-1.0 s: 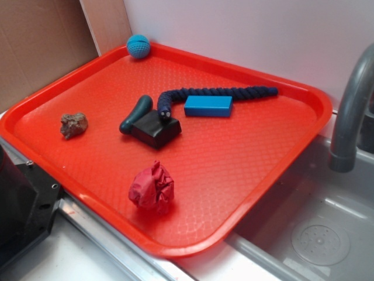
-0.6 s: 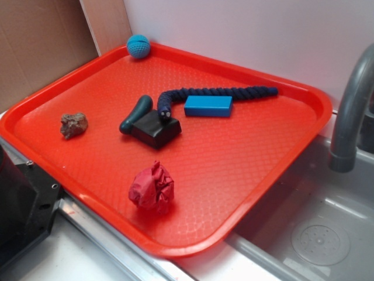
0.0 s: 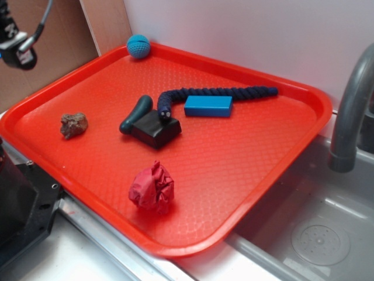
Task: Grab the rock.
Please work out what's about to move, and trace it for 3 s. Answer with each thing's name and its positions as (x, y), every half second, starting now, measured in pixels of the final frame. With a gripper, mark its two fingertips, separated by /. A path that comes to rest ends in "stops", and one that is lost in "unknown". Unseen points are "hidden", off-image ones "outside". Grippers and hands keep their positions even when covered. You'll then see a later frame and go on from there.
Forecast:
brown rock: (74, 125) (74, 125) (74, 125) hidden hidden hidden (72, 33)
blue dimpled ball: (138, 47) (138, 47) (138, 47) (138, 47) (134, 47) (129, 48) (126, 49)
robot's right gripper: (0, 55)/(29, 62) (38, 78)/(45, 96) (62, 86)/(70, 107) (71, 105)/(76, 125) (84, 117)/(89, 133) (67, 68)/(78, 82) (69, 19)/(93, 29)

